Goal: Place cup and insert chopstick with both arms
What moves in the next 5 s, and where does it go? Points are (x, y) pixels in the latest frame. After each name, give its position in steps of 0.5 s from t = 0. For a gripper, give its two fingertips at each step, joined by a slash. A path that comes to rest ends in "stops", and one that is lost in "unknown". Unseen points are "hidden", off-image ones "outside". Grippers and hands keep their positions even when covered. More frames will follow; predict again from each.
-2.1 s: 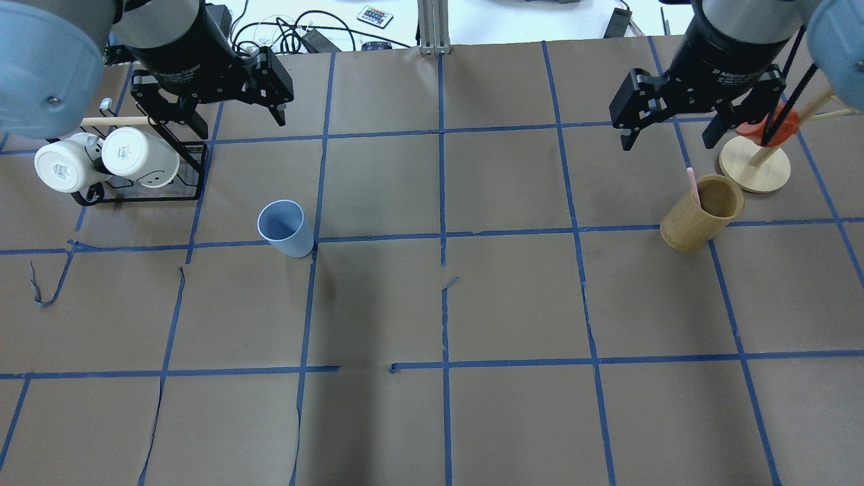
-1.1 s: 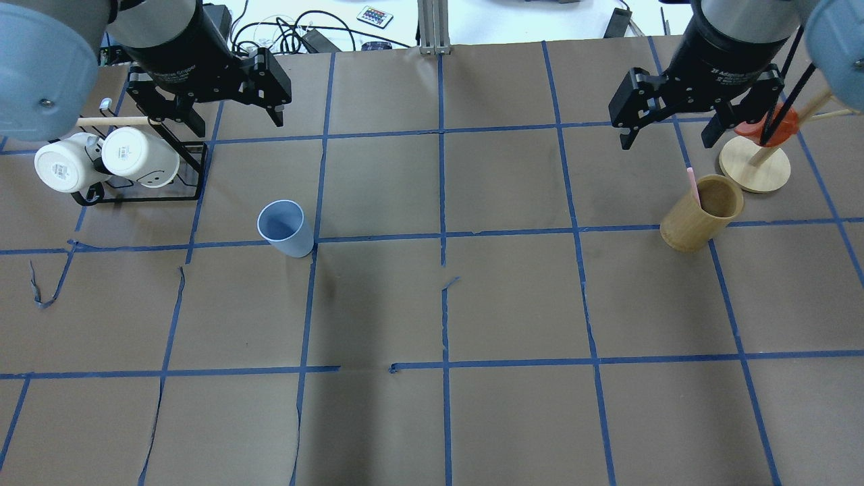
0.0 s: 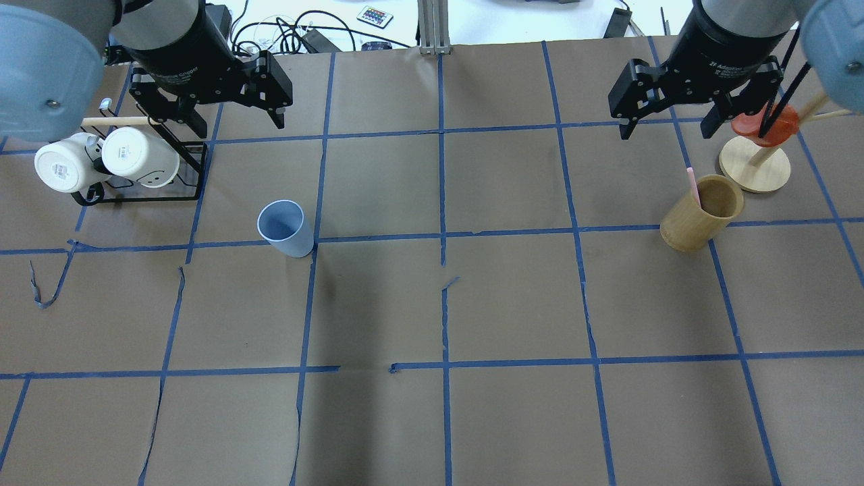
light blue cup: (285, 228) (285, 228) (285, 228) (285, 228) (285, 228) (286, 226) (288, 224) (373, 206) (432, 219) stops
pink chopstick: (698, 201) (698, 201) (698, 201) (698, 201) (698, 201) (698, 201) (698, 201) (698, 200) (697, 196) (697, 195) (707, 184)
robot's left gripper: (208, 132)/(278, 122) (208, 136)/(277, 128) (194, 179)/(254, 175) (219, 228)/(271, 223) (232, 232)/(274, 227) (251, 239)/(269, 237) (265, 227)/(268, 227) (357, 212)/(360, 211) (407, 221)/(409, 221) (415, 229)/(417, 229) (408, 221)/(436, 216)
robot's right gripper: (626, 133)/(701, 132) (626, 137)/(701, 136) (671, 127)/(745, 143) (711, 128)/(773, 162) (685, 139)/(735, 177) (671, 156)/(716, 193) (668, 169)/(702, 198) (665, 173)/(687, 194) (676, 183)/(678, 185) (679, 185)/(681, 187) (687, 178)/(689, 181)

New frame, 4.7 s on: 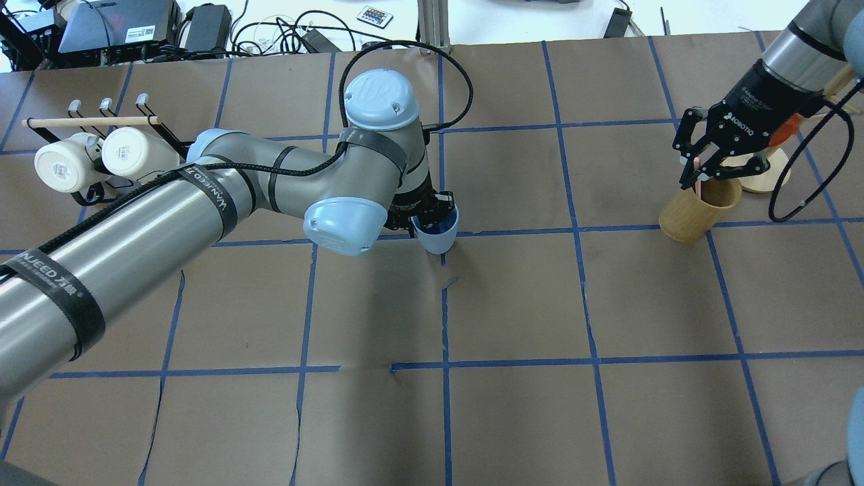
pink chopstick: (699, 194) (712, 176) (717, 155) (645, 140) (518, 120) (462, 115) (443, 146) (441, 166) (451, 194) (459, 204) (460, 204)
robot's left gripper: (415, 231)/(421, 230) (389, 203)/(434, 197) (283, 155)/(343, 158) (230, 144)/(297, 146) (208, 144)/(275, 144) (199, 150)/(268, 147) stops
robot's right gripper: (681, 184)/(683, 186) (693, 170)/(696, 172) (699, 146)/(701, 149) (616, 134)/(618, 136) (497, 106)/(499, 109) (438, 94)/(440, 97) (423, 125)/(424, 128) (422, 145)/(423, 148) (420, 154)/(422, 161) (413, 129)/(435, 181) (468, 106)/(502, 159)

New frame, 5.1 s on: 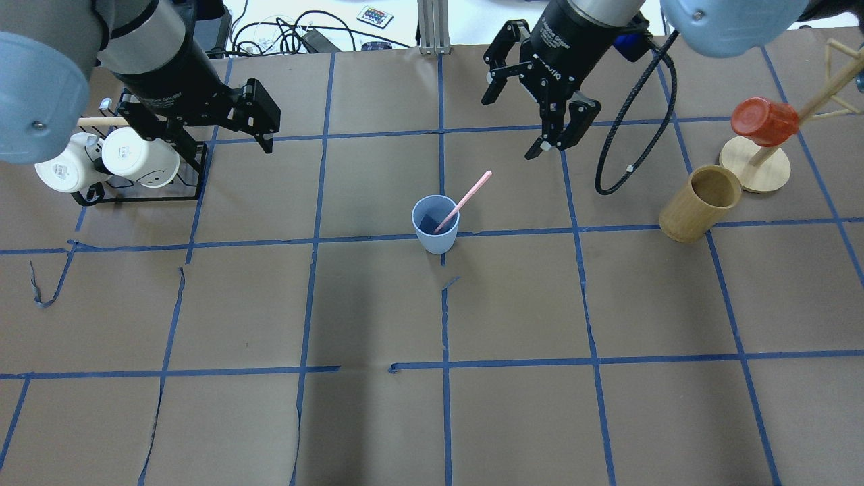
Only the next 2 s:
robot's right gripper: (489, 106)/(528, 156) (593, 138)/(664, 163) (657, 157)/(740, 156) (649, 138)/(729, 136) (627, 127)/(704, 128)

